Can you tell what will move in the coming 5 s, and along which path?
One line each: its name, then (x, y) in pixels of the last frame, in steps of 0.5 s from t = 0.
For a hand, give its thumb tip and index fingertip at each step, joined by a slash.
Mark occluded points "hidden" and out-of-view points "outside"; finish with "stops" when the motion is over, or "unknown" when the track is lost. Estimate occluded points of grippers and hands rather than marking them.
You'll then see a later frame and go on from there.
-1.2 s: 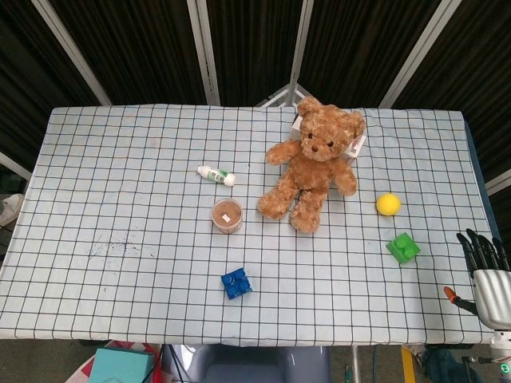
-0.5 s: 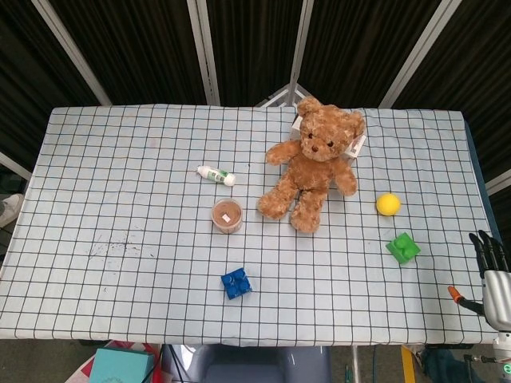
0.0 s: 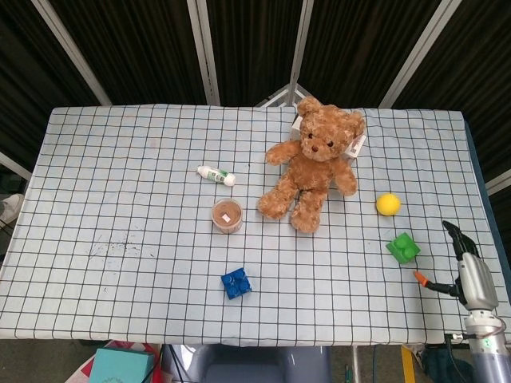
five-fingered robot hand: (416, 274)/(444, 223) (386, 224)/(415, 181) (367, 205)/(393, 168) (351, 203)/(374, 167) (340, 201)/(362, 166) (340, 197)/(359, 168) (339, 194)/(355, 172) (339, 192)/(352, 177) (343, 190)/(355, 180) (349, 188)/(359, 183) (350, 190)/(359, 184)

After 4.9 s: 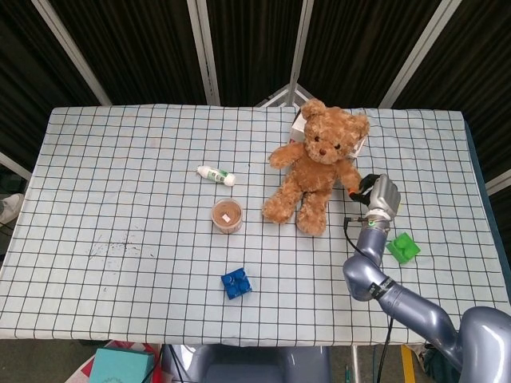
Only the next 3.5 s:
five-fingered robot hand: (350, 191)/(359, 185) (350, 187)/(359, 181) (349, 189)/(359, 184) (348, 188)/(358, 183) (348, 187)/(357, 182) (347, 187)/(355, 181) (352, 195)/(368, 173) (383, 215)/(407, 176)

